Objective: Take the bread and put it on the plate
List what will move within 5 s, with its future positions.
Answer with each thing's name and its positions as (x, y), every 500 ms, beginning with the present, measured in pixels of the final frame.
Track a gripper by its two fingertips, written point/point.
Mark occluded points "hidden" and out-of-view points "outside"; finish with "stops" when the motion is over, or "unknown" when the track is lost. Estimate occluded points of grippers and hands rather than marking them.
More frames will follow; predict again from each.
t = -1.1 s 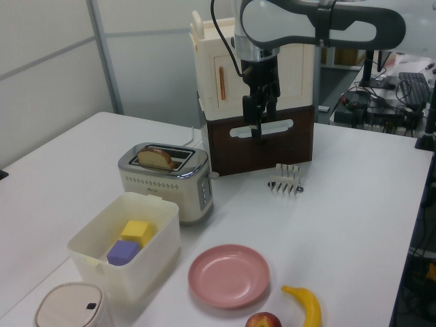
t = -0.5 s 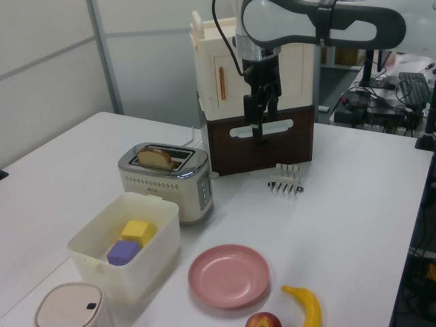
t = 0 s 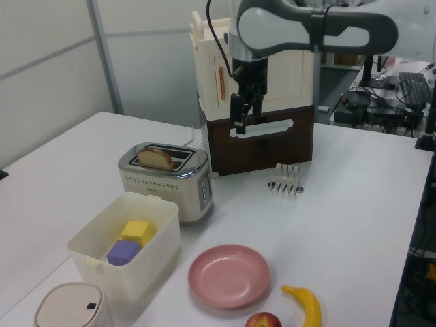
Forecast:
slice of bread: (157, 169) (157, 169) (157, 169) (157, 169) (156, 167) (155, 149) (161, 128) (191, 155) (225, 210) (232, 249) (221, 269)
gripper: (257, 115)/(242, 132) (227, 120)/(212, 138) (201, 132)/(187, 149) (173, 151)/(160, 166) (163, 157)/(161, 159) (158, 134)/(156, 137) (166, 106)/(164, 107) (194, 136)/(192, 137) (222, 185)/(222, 186) (224, 226)/(225, 228) (229, 227)/(231, 240)

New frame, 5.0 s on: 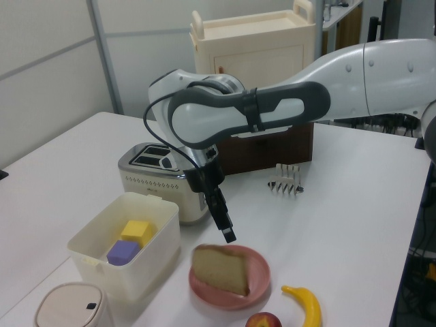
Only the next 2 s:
slice of bread: (221, 269) (228, 271) stops
gripper: (228, 228)/(231, 240) (237, 206)/(240, 225) (247, 171)/(244, 193) (261, 135)/(246, 158) unknown

